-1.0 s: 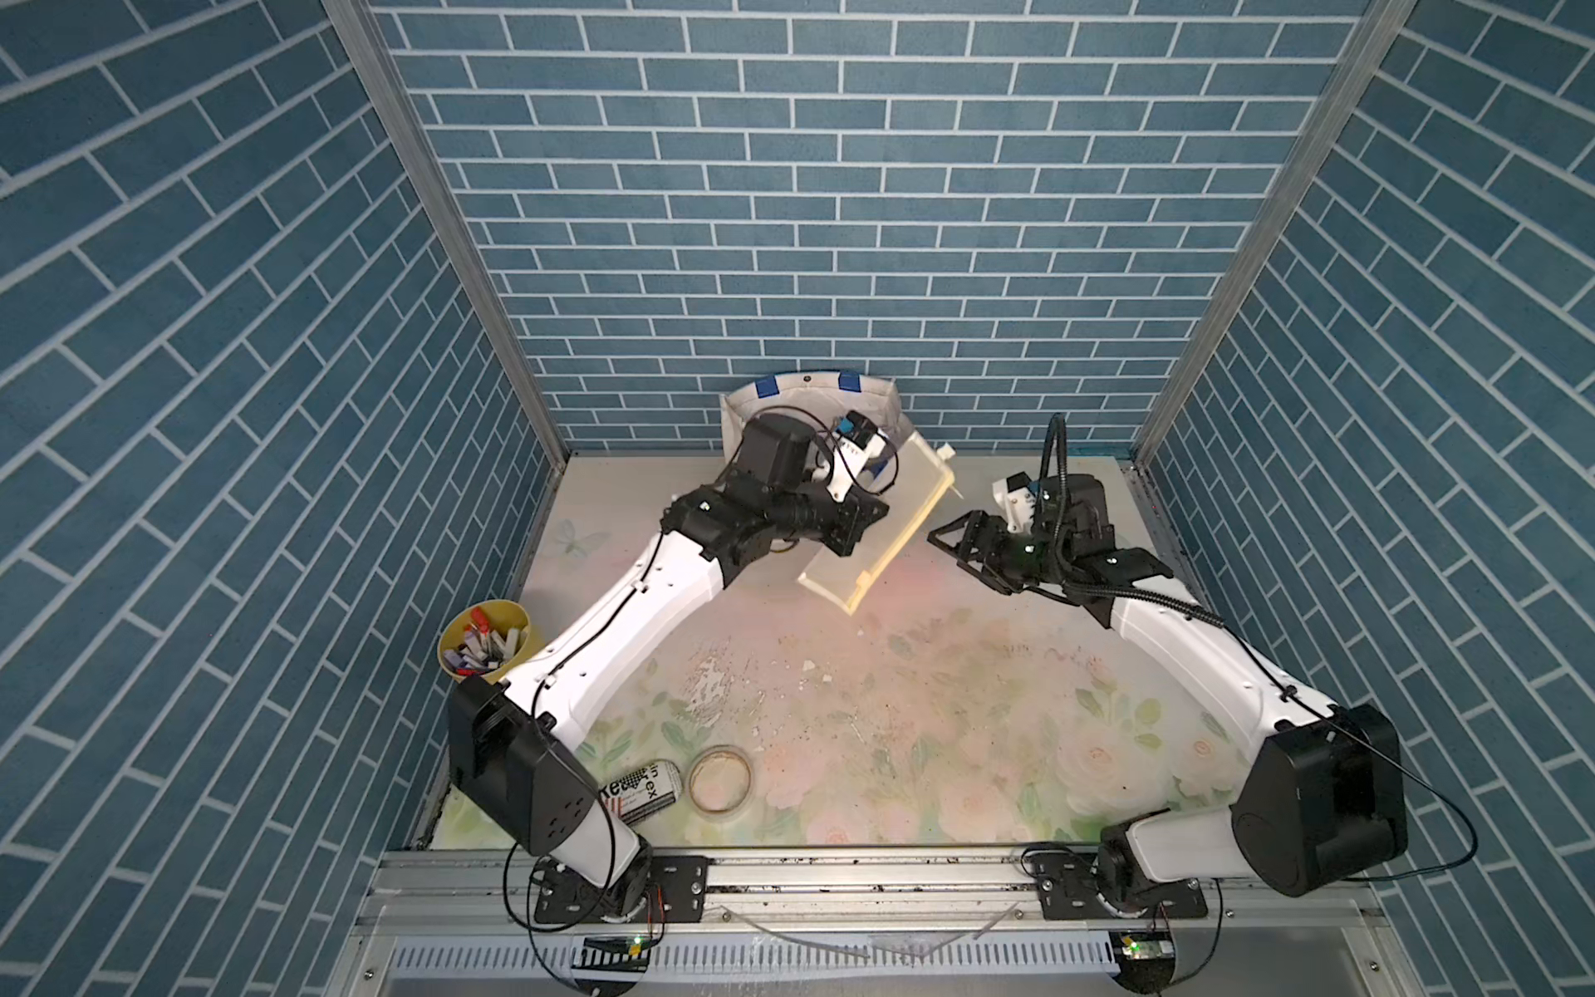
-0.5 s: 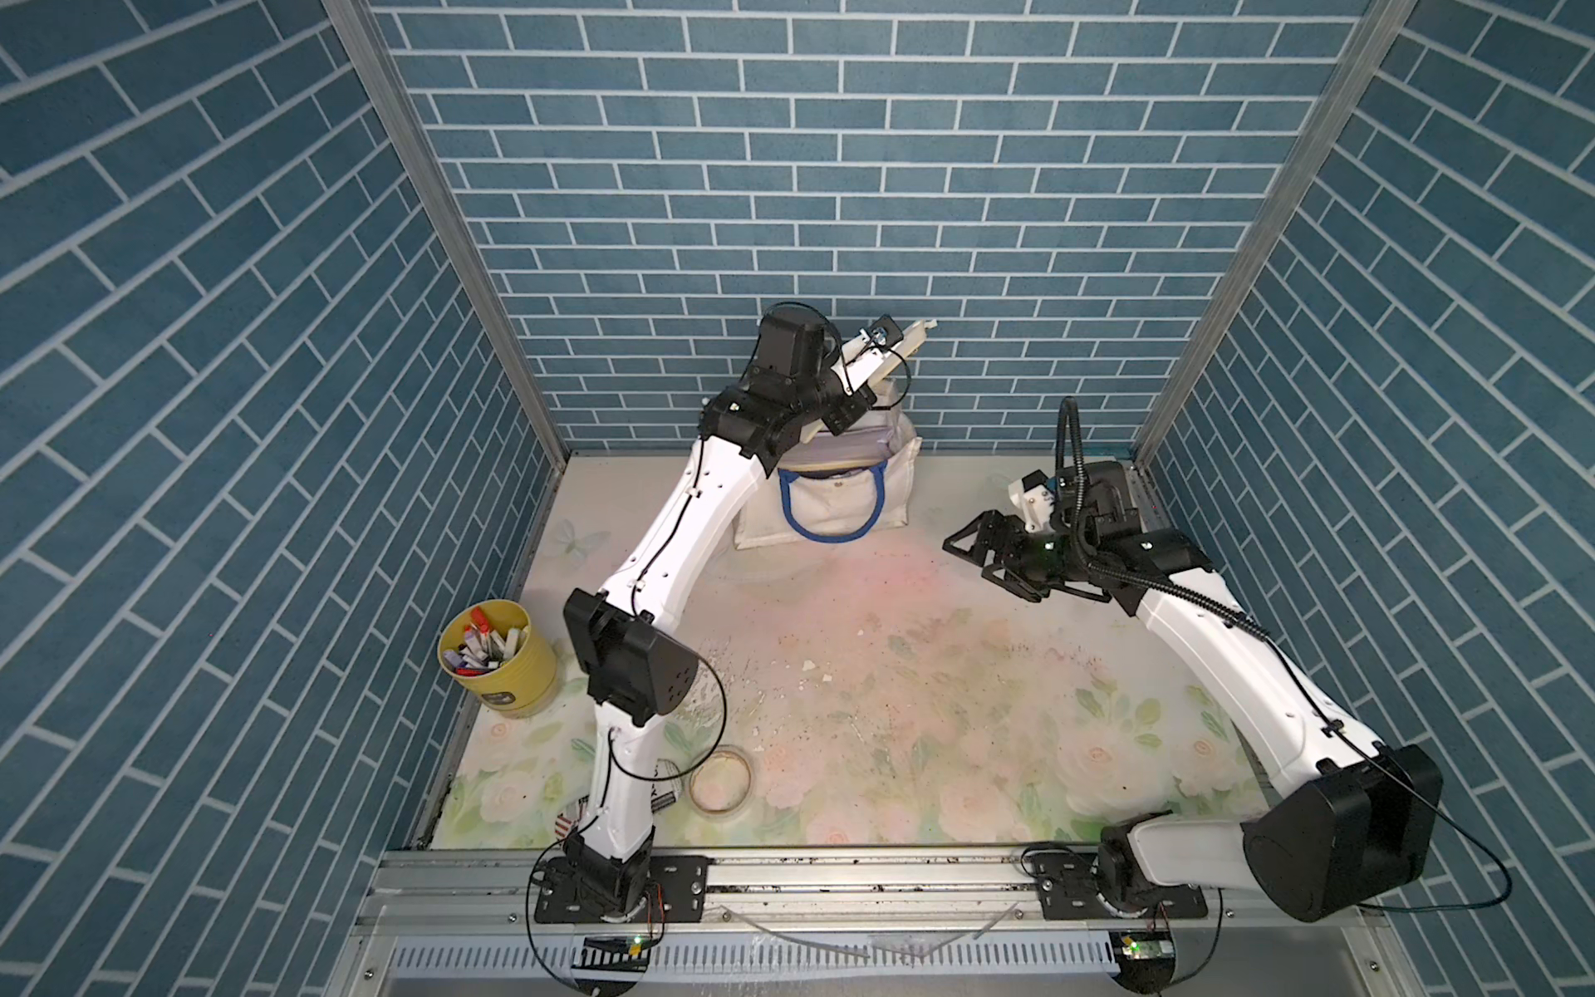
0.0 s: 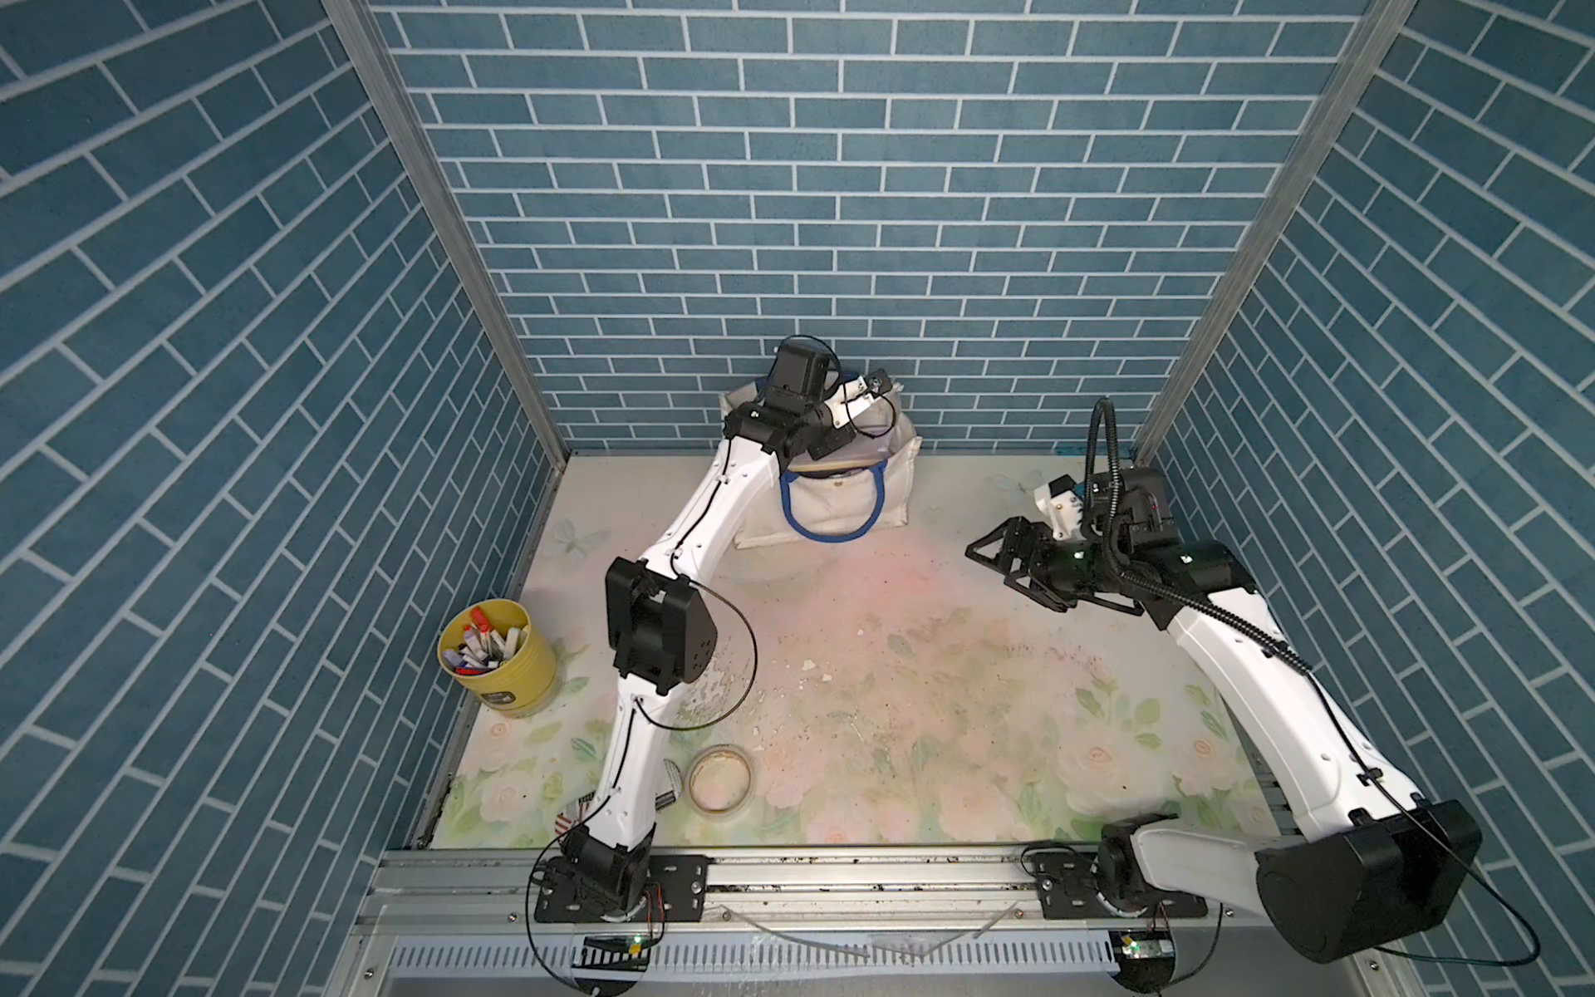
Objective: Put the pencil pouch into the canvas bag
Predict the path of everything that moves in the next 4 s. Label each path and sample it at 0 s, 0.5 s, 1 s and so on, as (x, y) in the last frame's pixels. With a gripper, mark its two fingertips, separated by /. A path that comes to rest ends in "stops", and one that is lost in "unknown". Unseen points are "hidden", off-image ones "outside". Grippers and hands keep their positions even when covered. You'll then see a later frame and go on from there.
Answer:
robot's left gripper: (840, 413)/(840, 413) (830, 424)/(831, 426) (836, 429)/(849, 447) (828, 407)/(853, 426) (744, 538)/(808, 562) (627, 628)/(698, 628) (579, 612)/(643, 599) (603, 605)/(665, 598) (607, 590)/(669, 585)
robot's right gripper: (967, 552)/(1003, 579) (966, 549)/(1000, 576) (967, 546)/(1000, 573) (966, 539)/(1006, 570) (1016, 514)/(1077, 531) (1092, 601)/(1159, 631) (1074, 581)/(1138, 598) stops

